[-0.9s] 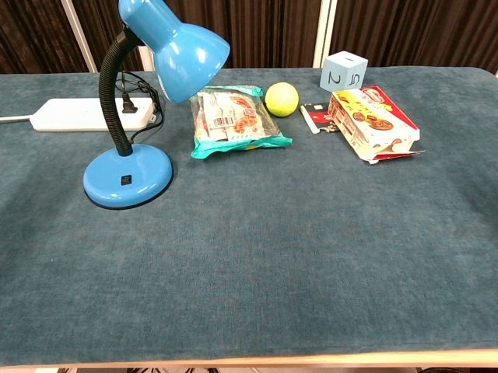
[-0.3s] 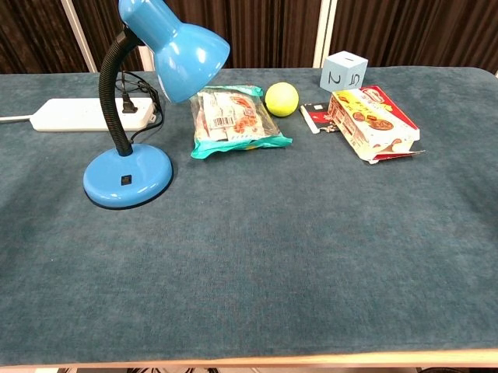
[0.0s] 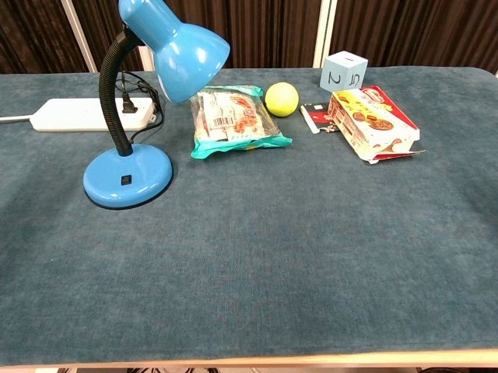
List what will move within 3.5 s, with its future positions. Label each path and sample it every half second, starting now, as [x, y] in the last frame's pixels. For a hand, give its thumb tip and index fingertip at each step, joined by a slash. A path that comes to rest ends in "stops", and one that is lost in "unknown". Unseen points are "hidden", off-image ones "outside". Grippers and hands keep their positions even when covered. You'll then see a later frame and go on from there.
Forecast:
left robot hand: outside [0, 166]/[24, 116] [55, 194]/[94, 156] [79, 206]/[115, 169] [91, 213]/[125, 177] [93, 219]/[128, 180] [94, 208]/[129, 161] outside

